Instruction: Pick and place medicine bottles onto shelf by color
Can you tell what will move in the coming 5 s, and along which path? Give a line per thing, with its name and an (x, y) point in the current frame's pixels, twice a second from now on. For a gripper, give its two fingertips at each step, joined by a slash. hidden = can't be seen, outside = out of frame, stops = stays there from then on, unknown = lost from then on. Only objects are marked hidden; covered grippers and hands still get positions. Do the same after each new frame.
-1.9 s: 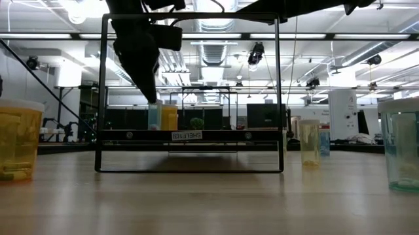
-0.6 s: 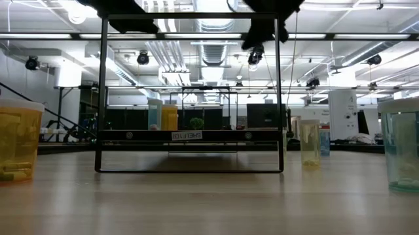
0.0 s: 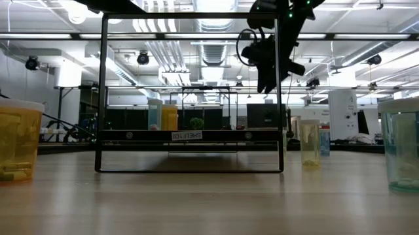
pale yellow pill bottle: (280, 141) (280, 141) (280, 141) (280, 141) (280, 137) (265, 105) (220, 71) (190, 87) (183, 104) (185, 109) (185, 112)
robot's left gripper: (147, 14)/(140, 11) (138, 13)/(131, 10) (136, 9)/(129, 6) (137, 8)/(131, 5) (138, 7)/(131, 4) stops
robot's right gripper: (260, 94)/(265, 95) (268, 112)/(282, 111) (273, 131)/(286, 127) (275, 134)/(287, 131) (279, 136)/(284, 135) (269, 97)/(274, 96) (215, 53)/(216, 56) (184, 74)/(187, 78) (182, 96)/(185, 98) (185, 101)/(188, 103) (184, 93)/(188, 98)

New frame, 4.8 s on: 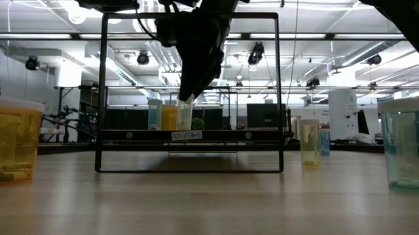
robot's left gripper: (139, 5)/(133, 1) (139, 5)/(133, 1) (142, 7)/outside (169, 13)/outside (172, 35)/(156, 29) (180, 33)/(163, 29) (187, 56)/(169, 55) (193, 67)/(177, 68) (193, 68)/(177, 69) (192, 64)/(173, 65) (187, 53)/(164, 59)
robot's right gripper: (184, 100)/(188, 104) (184, 79)/(188, 85) (189, 26)/(190, 32) outside/(214, 1) outside outside outside/(234, 1) (236, 6)/(234, 11) (236, 6)/(234, 11) (236, 7)/(234, 11) (235, 12)/(234, 17)

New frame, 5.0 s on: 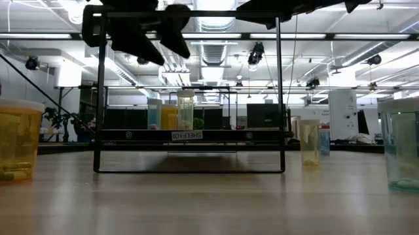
robot's left gripper: (187, 53)/(164, 59) outside outside outside outside outside outside outside stops
robot's right gripper: (235, 12)/(234, 17) (230, 25)/(229, 30) (207, 16)/(211, 30) (198, 38)/(216, 51) (183, 61)/(207, 72) (194, 59)/(202, 68) (192, 66)/(193, 72) (202, 78)/(204, 83) (194, 89)/(193, 94) (189, 84)/(187, 90) (186, 102)/(184, 106)

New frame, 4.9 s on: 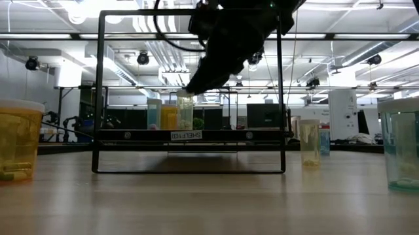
pale yellow pill bottle: (185, 112) (185, 111) (172, 99) (164, 98) (163, 109) (161, 111) stops
robot's left gripper: outside outside outside outside outside outside outside (146, 6)/outside (152, 40)/(136, 39) (155, 62)/(137, 66) (161, 65)/(139, 67)
robot's right gripper: (187, 94)/(185, 99) (181, 96)/(180, 99) (166, 82)/(166, 85) (159, 71)/(161, 76) (160, 92)/(161, 96) (158, 93)/(160, 98) (168, 58)/(168, 64) (197, 21)/(194, 24) (218, 8)/(216, 10) stops

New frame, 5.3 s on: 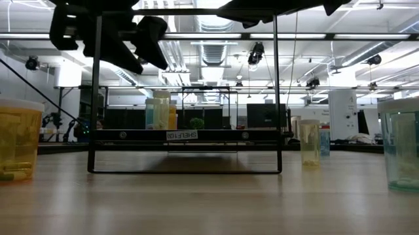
pale yellow pill bottle: (161, 112) (161, 112) (161, 112) (160, 111) (149, 108) (145, 106) (145, 106) (143, 105) (141, 106) (141, 110) (140, 111)
robot's left gripper: (166, 65)/(144, 69) (175, 81)/(153, 87) (177, 97)/(158, 104) (173, 95)/(165, 98) (160, 83)/(152, 84) (158, 90)/(149, 91) (158, 90)/(149, 90) (157, 90)/(148, 90) (154, 89)/(145, 89) (154, 95)/(145, 96) (155, 96)/(140, 97)

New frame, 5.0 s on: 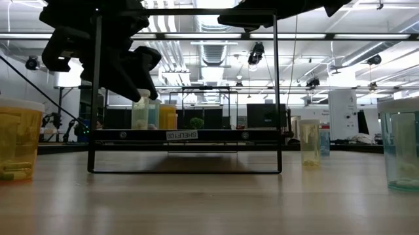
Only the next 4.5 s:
robot's left gripper: (155, 96)/(140, 97) (154, 72)/(139, 72) (155, 4)/outside outside outside outside outside (141, 6)/outside (142, 4)/outside (143, 2)/outside
robot's right gripper: (219, 20)/(217, 21) (219, 17)/(218, 18) outside outside (221, 2)/(220, 4) (222, 5)/(220, 6) outside/(219, 4) (218, 23)/(216, 25) stops

